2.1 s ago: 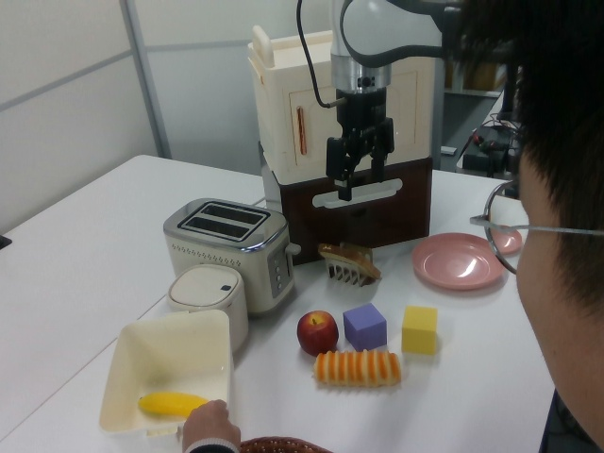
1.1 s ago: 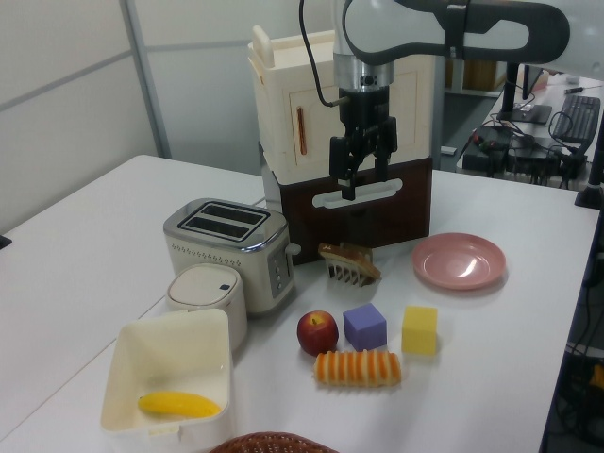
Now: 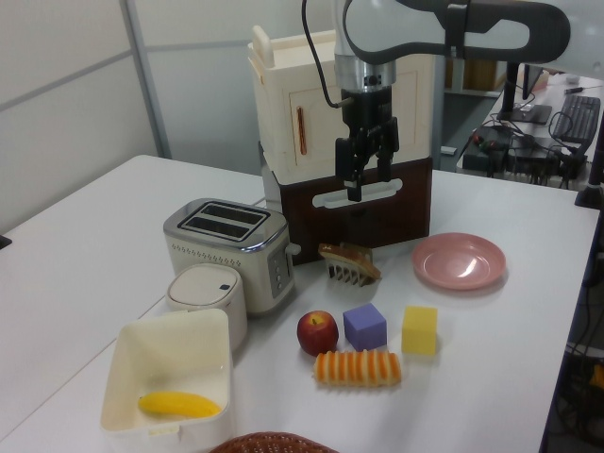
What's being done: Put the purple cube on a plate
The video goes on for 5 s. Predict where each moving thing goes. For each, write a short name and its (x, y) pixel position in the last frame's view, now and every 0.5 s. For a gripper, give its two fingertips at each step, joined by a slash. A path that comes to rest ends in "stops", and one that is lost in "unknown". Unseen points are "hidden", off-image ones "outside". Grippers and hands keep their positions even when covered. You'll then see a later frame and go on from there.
gripper: (384, 182)/(356, 200) (383, 180)/(360, 200) (383, 180)/(361, 201) (381, 181)/(360, 203) (378, 188)/(360, 210) (377, 212)/(354, 234) (380, 233)/(357, 256) (383, 260)/(360, 283) (388, 279)/(366, 303) (387, 280)/(365, 304) (387, 290)/(365, 314)

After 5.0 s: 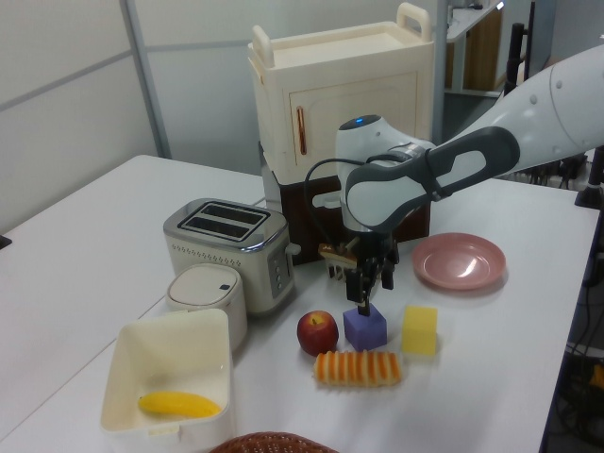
purple cube: (365, 327) (365, 327) (365, 327) (367, 327) (366, 327) (372, 321) (408, 270) (432, 246) (440, 239) (452, 236) (457, 245)
gripper: (387, 289)/(365, 314) (372, 300)/(352, 326) (373, 304)/(355, 332) (375, 306)/(357, 335) (373, 312)/(359, 334) (378, 306)/(365, 327) (416, 257)/(400, 274) (442, 233)/(424, 248) (450, 228)/(432, 243) (465, 224)/(446, 237) (467, 233)/(448, 247)

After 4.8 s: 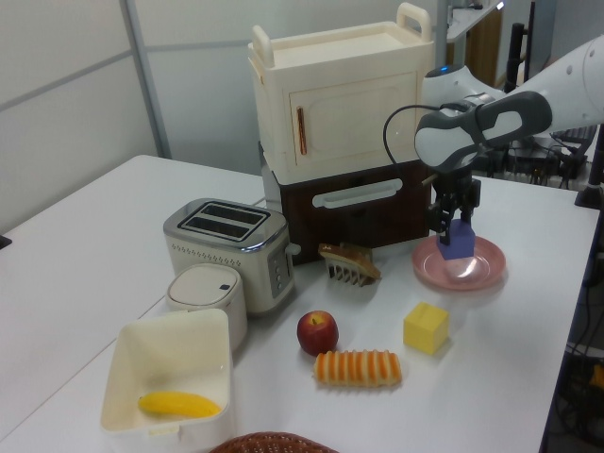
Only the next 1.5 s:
purple cube: (456, 240) (458, 255) (459, 260) (459, 260)
gripper: (467, 229)/(447, 243) (470, 226)/(443, 246) (469, 226)/(443, 246) (427, 204)/(400, 225)

